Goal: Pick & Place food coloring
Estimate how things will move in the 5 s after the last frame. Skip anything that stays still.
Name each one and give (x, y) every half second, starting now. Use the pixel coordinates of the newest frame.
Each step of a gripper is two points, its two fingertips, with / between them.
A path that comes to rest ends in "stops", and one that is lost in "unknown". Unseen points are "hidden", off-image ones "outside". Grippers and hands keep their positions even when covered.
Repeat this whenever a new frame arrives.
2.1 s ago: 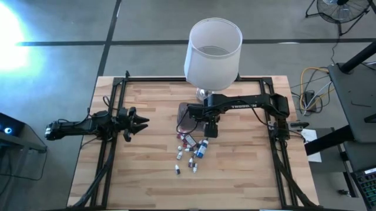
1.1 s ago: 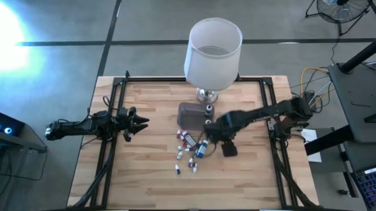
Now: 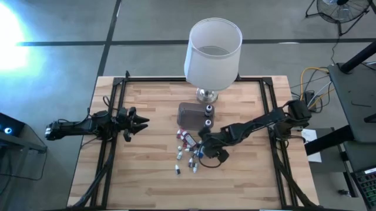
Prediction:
large blue food coloring bottle: (202, 148) (204, 150) (205, 151) (214, 147) (237, 139) (252, 156) (268, 164) (264, 168) (264, 167) (257, 161) (248, 160)
robot's right gripper: (207, 151)/(202, 145) (213, 149)/(209, 142) (213, 151)/(210, 144) (217, 149)/(216, 146) (249, 139)/(249, 135) (260, 160)/(263, 157) (272, 166)/(276, 163) (267, 170)/(271, 167) (267, 167)/(271, 164) (260, 162)/(264, 160) (244, 159)/(248, 156)

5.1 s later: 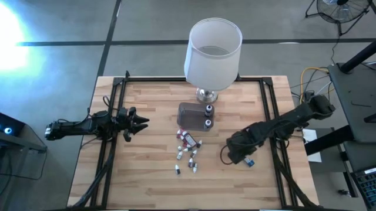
large blue food coloring bottle: (247, 159) (247, 159) (245, 158) (243, 157) (227, 147) (201, 136) (201, 137) (200, 136) stops
robot's right gripper: (240, 158)/(244, 155) (237, 156)/(244, 149) (238, 155)/(242, 151) (238, 153)/(240, 151) (218, 132)/(220, 130) (213, 126)/(215, 125) (210, 139)/(211, 137) (206, 142)/(209, 135) (206, 145)/(209, 138) (205, 145)/(208, 139) (202, 144)/(205, 136)

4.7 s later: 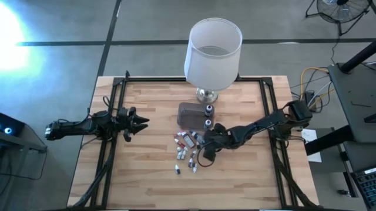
large blue food coloring bottle: (198, 137) (198, 137) (201, 142) (206, 139) (203, 139) (200, 140) (201, 140) (201, 140) (201, 140) (201, 140) (176, 137)
robot's left gripper: (149, 121)/(149, 125) (148, 120)/(148, 123) (147, 117)/(146, 118) (151, 115)/(151, 116) (169, 122)/(169, 122) (187, 122)/(187, 124) (194, 128)/(193, 133) (197, 131)/(196, 135) (197, 134)/(197, 138) (197, 134)/(196, 136) (181, 134)/(181, 136)
robot's right gripper: (203, 146)/(207, 138) (202, 143)/(205, 137) (207, 148)/(209, 145) (206, 143)/(210, 140) (202, 145)/(205, 141) (202, 146)/(205, 142) (203, 146)/(205, 141) (204, 146)/(206, 141) (204, 145)/(206, 141) (204, 146)/(207, 141) (213, 155)/(216, 148)

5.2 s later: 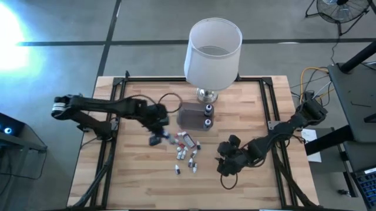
large blue food coloring bottle: (167, 136) (159, 134) (155, 134) (155, 135) (156, 136) (158, 136) (163, 133) (176, 122) (185, 116) (183, 118) (182, 118)
robot's left gripper: (165, 132)/(165, 135) (155, 129)/(155, 132) (156, 130)/(156, 135) (155, 129)/(156, 135) (155, 130)/(155, 136) (157, 134)/(157, 140) (158, 135)/(158, 137) (178, 114)/(178, 117) (184, 108)/(185, 111) (183, 112)/(184, 117) (178, 113)/(179, 119)
robot's right gripper: (215, 157)/(218, 150) (219, 152)/(223, 146) (219, 152)/(223, 146) (218, 152)/(222, 145) (217, 149)/(221, 143) (218, 149)/(222, 143) (218, 149)/(222, 143) (219, 145)/(222, 139) (221, 143)/(225, 138) stops

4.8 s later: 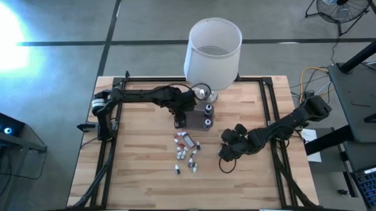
large red food coloring bottle: (188, 139) (188, 139) (188, 139) (188, 139) (185, 141) (181, 142) (178, 144) (179, 145) (175, 142) (161, 135) (150, 139)
small pink dropper bottle: (177, 135) hidden hidden hidden hidden hidden hidden hidden hidden (164, 146) (164, 146)
small red dropper bottle: (179, 143) hidden hidden (179, 143) (177, 146) (175, 150) (173, 153) stops
robot's left gripper: (183, 110)/(184, 115) (175, 132)/(173, 137) (189, 142)/(186, 147) (194, 141)/(191, 146) (184, 141)/(183, 146) (170, 139)/(169, 144) (172, 138)/(171, 143) (175, 142)/(174, 147) (173, 143)/(173, 145) (146, 126)/(145, 129) (141, 144)/(141, 146)
robot's right gripper: (221, 143)/(225, 138) (221, 146)/(223, 139) (219, 151)/(221, 145) (219, 151)/(221, 145) (219, 151)/(220, 144) (218, 150)/(220, 144) (218, 150)/(220, 144) (217, 146)/(219, 140) stops

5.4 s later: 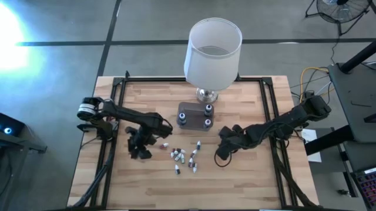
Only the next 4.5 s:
large red food coloring bottle: (135, 148) (122, 157) (128, 159) (130, 158) (133, 157) stops
robot's left gripper: (131, 155)/(132, 158) (118, 160)/(120, 163) (124, 162)/(126, 164) (129, 159)/(133, 163) (133, 147)/(136, 152) (143, 133)/(149, 135) (130, 153)/(132, 159) (130, 152)/(131, 158) (133, 154)/(134, 160) (131, 155)/(132, 161)
robot's right gripper: (219, 145)/(222, 140) (219, 145)/(222, 140) (219, 144)/(223, 140) (220, 143)/(223, 138) (220, 141)/(223, 136) (220, 141)/(223, 136) (219, 137)/(223, 132) stops

